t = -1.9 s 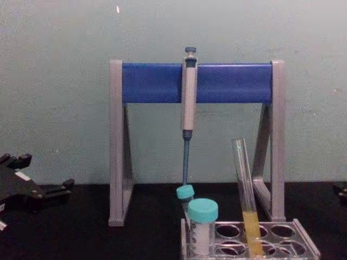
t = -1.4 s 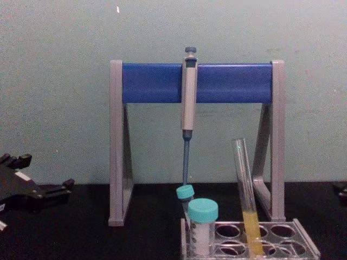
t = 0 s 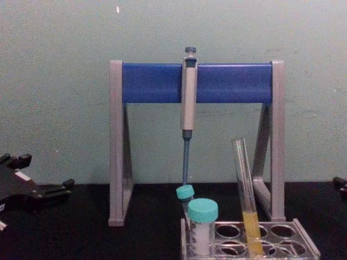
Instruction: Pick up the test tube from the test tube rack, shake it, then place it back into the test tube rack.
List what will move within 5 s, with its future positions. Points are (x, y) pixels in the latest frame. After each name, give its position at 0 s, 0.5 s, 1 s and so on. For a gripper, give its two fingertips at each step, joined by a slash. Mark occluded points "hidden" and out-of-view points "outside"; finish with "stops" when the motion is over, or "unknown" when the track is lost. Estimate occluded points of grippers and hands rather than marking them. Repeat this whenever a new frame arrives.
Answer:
robot's right gripper: (338, 181)/outside (311, 165)/outside (262, 162)/(292, 138) (234, 169)/(262, 148) (228, 181)/(255, 160) (230, 180)/(258, 162) (230, 179)/(258, 162) (229, 182)/(257, 164) (228, 181)/(257, 164) (231, 179)/(252, 166) (240, 174)/(247, 170)

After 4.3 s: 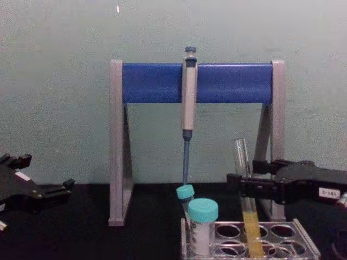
glass test tube with yellow liquid: (248, 201) (248, 201) (249, 201) (249, 200) (252, 189) (260, 161) (275, 137) (276, 127) (267, 126) (289, 137) (305, 137)
robot's right gripper: (230, 180)/(255, 164) (236, 176)/(249, 168) (241, 174)/(247, 170) (241, 174)/(247, 170) (246, 160)/(253, 156) (257, 129)/(264, 126) (276, 102)/(283, 99) (281, 95)/(289, 91) (266, 95)/(273, 90) (290, 105)/(295, 100) (310, 108)/(316, 103)

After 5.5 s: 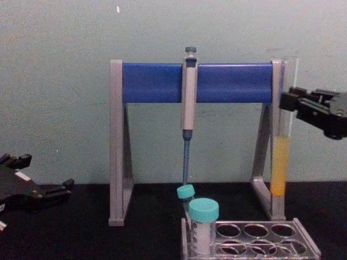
glass test tube with yellow liquid: (283, 127) (262, 126) (286, 137) (294, 130) (275, 127) (267, 130) (284, 133) (294, 132) (273, 126) (271, 131) (283, 135)
robot's right gripper: (282, 97)/(288, 93) (263, 94)/(269, 90) (289, 101)/(294, 97) (301, 96)/(306, 92) (273, 96)/(278, 92) (257, 97)/(262, 94) (282, 107)/(287, 103) (297, 99)/(302, 95) (271, 93)/(277, 89) (266, 97)/(270, 93) (293, 99)/(298, 95)

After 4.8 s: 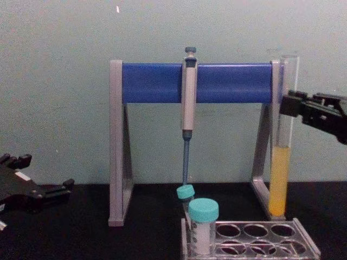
glass test tube with yellow liquid: (283, 136) (284, 133) (277, 142) (267, 154) (258, 166) (255, 181) (253, 191) (252, 196) (251, 199) stops
robot's right gripper: (284, 101)/(288, 97) (289, 98)/(295, 94) (272, 107)/(277, 103) (261, 122)/(266, 119) (257, 133)/(262, 130) (254, 149)/(258, 145) (251, 159)/(256, 155) (249, 167)/(253, 163) (247, 173)/(252, 168) stops

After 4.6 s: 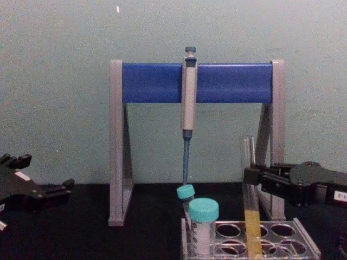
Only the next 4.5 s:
robot's right gripper: (247, 173)/(252, 169) (246, 173)/(252, 168) (240, 177)/(255, 164) (247, 165)/(269, 148) (310, 148)/outside (320, 203)/outside stops

